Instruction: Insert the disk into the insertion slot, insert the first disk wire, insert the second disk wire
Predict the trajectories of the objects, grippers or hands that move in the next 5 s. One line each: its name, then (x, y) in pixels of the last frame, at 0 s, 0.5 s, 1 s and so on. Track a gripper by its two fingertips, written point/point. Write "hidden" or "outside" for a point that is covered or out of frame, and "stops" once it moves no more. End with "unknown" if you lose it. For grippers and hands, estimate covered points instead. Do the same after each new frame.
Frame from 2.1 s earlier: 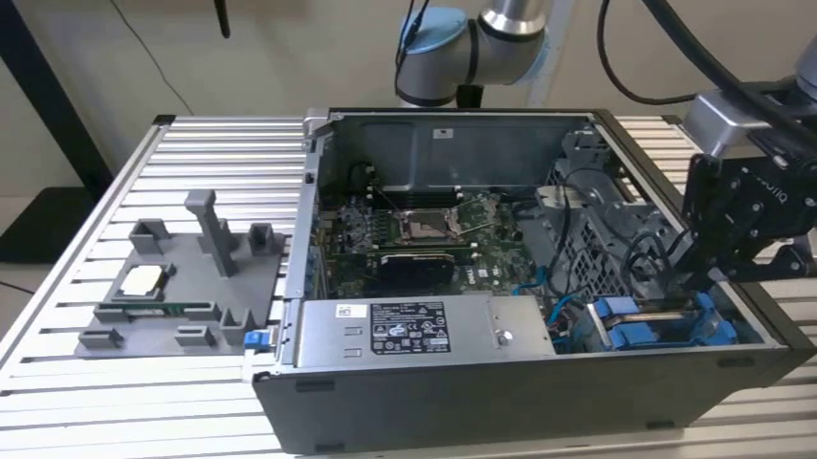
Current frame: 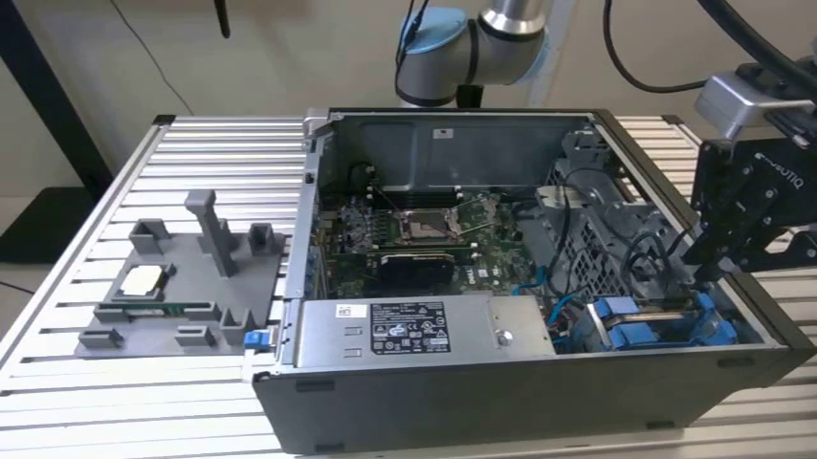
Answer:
gripper: (696, 262)/(707, 277) (701, 262)/(712, 277) (706, 262)/(718, 276) (710, 261)/(722, 276) (708, 256)/(720, 271) (701, 246)/(712, 260) (698, 237)/(709, 251) (703, 229)/(714, 242) stops

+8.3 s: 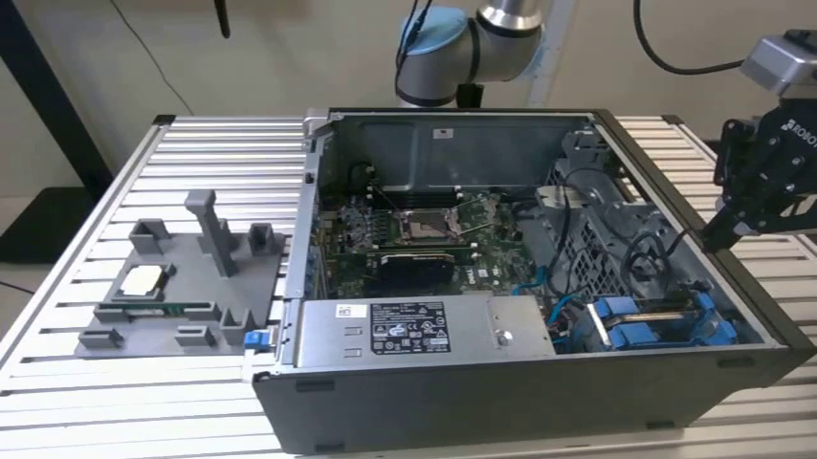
black disk cable: (673, 246) (673, 246) (673, 247) (674, 247) (674, 247) (673, 246) (671, 244) (669, 243) (664, 241) (659, 238) (651, 236)
gripper: (713, 238)/(718, 244) (714, 239)/(717, 243) (715, 240)/(716, 241) (716, 241)/(716, 242) (715, 239)/(725, 251) (713, 237)/(722, 250) (706, 229)/(714, 242) (708, 233)/(714, 242) (708, 235)/(711, 241) (698, 233)/(701, 238) (687, 231)/(690, 236)

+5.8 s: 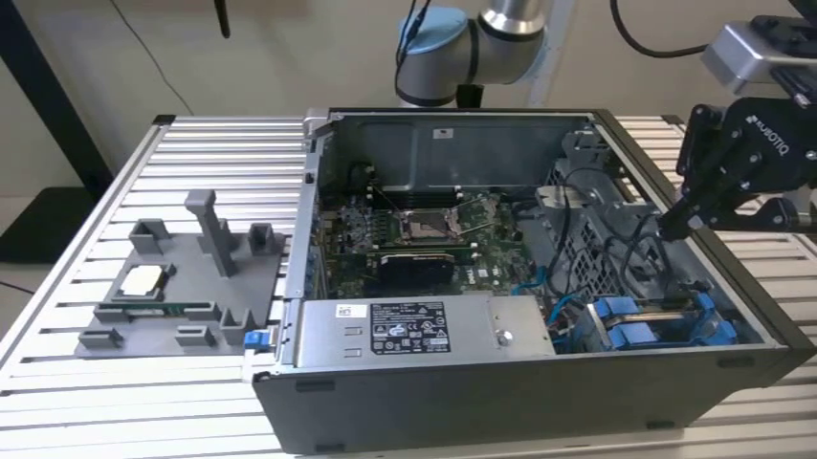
black disk cable: (641, 236) (638, 238) (637, 240) (637, 240) (638, 242) (639, 247) (641, 251) stops
gripper: (670, 228)/(673, 233) (661, 230)/(664, 236) (659, 232)/(662, 238) (659, 232)/(662, 238) (659, 232)/(662, 238) (663, 240)/(666, 245) (671, 252)/(674, 258) (672, 255)/(676, 260) (672, 255)/(675, 261) (667, 259)/(671, 265) (661, 264)/(664, 269)

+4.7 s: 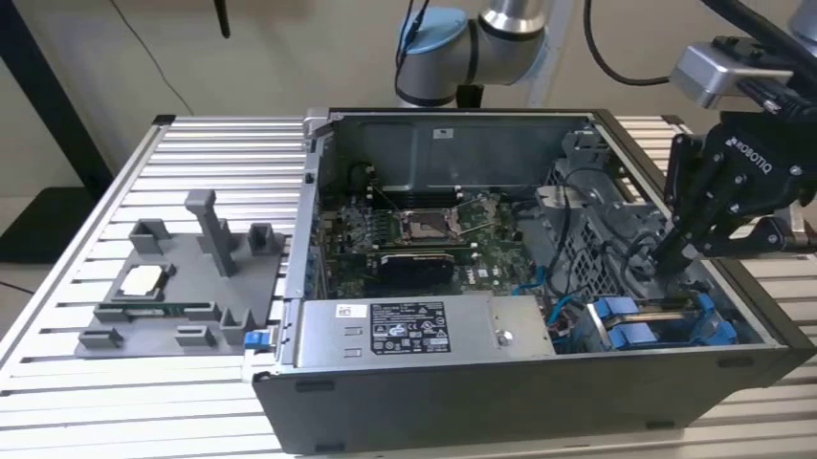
gripper: (665, 261)/(668, 267) (658, 266)/(662, 271) (656, 269)/(659, 274) (656, 269)/(659, 274) (656, 269)/(659, 274) (657, 271)/(660, 277) (657, 272)/(660, 278) (656, 273)/(660, 278) (655, 274)/(659, 280) stops

